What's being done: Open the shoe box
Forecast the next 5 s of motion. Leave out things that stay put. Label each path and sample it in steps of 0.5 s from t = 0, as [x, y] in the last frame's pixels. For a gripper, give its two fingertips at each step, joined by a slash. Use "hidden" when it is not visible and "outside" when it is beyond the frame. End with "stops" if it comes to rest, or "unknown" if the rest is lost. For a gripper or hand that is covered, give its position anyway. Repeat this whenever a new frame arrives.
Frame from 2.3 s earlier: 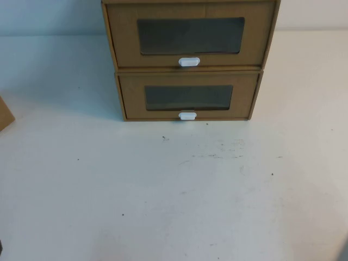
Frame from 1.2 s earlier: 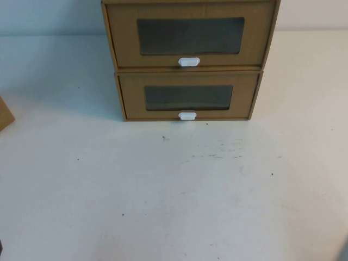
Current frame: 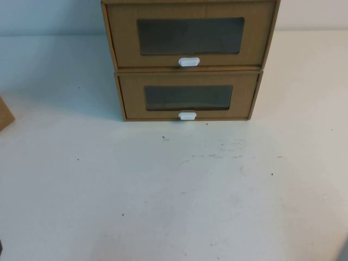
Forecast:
robot's left gripper: outside [4, 251]/[4, 251] [4, 251]/[4, 251] outside outside outside outside outside outside stops
robot's right gripper: outside outside outside outside outside outside outside outside outside outside [295, 136]/[295, 136]

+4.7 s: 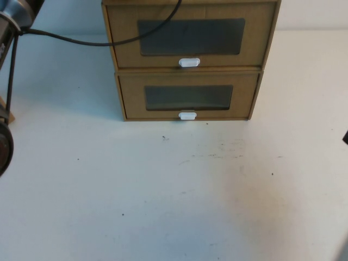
robot's right gripper: outside [248, 109]/[248, 109] [247, 59]/[247, 59] outside [276, 91]/[276, 91] [210, 84]/[218, 96] [191, 67]/[198, 77] [185, 71]/[191, 80] [183, 63]/[183, 64] [297, 68]/[297, 68] outside

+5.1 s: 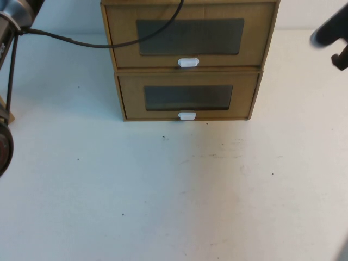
robot's right gripper: outside [284, 69]/[284, 69] [235, 97]/[235, 97] [219, 93]/[219, 93] [198, 87]/[198, 87] [186, 67]/[187, 81] [186, 61]/[189, 72] [189, 65]/[192, 75] [186, 66]/[189, 76] [186, 57]/[188, 68] [188, 61]/[189, 67]

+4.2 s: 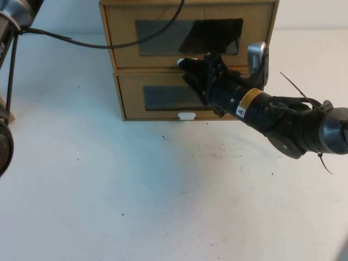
robot's right gripper: [185, 63]/[188, 73] [187, 58]/[189, 68] [188, 62]/[189, 67] [186, 65]/[187, 70] [197, 81]/[197, 81] [200, 74]/[201, 80] [189, 60]/[191, 68] [177, 72]/[179, 79] [182, 72]/[184, 79] [187, 66]/[190, 74] [189, 65]/[191, 71]

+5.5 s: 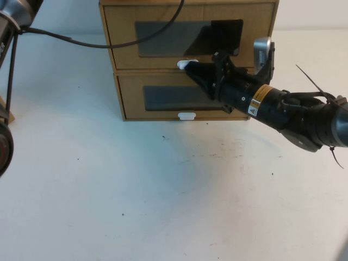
brown cardboard shoe box drawer: [189, 37] [192, 41] [191, 44] [198, 47] [199, 58] [200, 68] [201, 78] [201, 89] [202, 103] [205, 113] [205, 112]
robot's right gripper: [190, 67]/[191, 68] [193, 74]/[193, 75] [191, 79]/[191, 80] [200, 88]/[200, 89] [206, 104]/[206, 105] [211, 123]/[211, 124] [199, 152]/[199, 152] [193, 166]/[193, 167] [203, 192]/[203, 192] [203, 206]/[203, 206] [206, 201]/[206, 202]

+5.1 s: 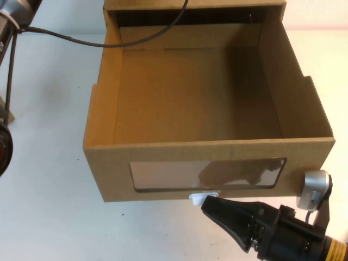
brown cardboard shoe box drawer: [206, 112] [210, 111] [211, 109] [211, 106] stops
robot's right gripper: [206, 201]/[207, 202] [208, 190]/[212, 201] [215, 181]/[218, 193] [208, 189]/[212, 200] [205, 209]/[210, 219] [221, 250]/[222, 253] [250, 215]/[249, 215] [240, 178]/[240, 178] [249, 114]/[249, 114] outside outside

